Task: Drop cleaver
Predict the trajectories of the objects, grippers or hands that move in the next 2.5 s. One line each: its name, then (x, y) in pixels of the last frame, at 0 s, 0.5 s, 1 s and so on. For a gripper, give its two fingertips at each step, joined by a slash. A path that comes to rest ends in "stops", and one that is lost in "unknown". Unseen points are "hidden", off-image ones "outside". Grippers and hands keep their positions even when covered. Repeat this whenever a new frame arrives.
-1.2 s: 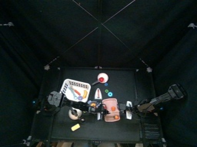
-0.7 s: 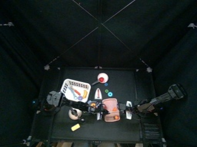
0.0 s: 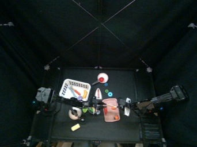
toy cleaver with pale blade: (114, 106) (115, 93) (115, 90) (116, 88) stops
robot's left gripper: (105, 102)/(105, 107) (103, 100)/(103, 106) stops
robot's right gripper: (118, 108)/(119, 106) (120, 97)/(121, 96) (119, 95)/(119, 94) (119, 93)/(120, 92) (119, 92)/(122, 90) (118, 92)/(122, 89)

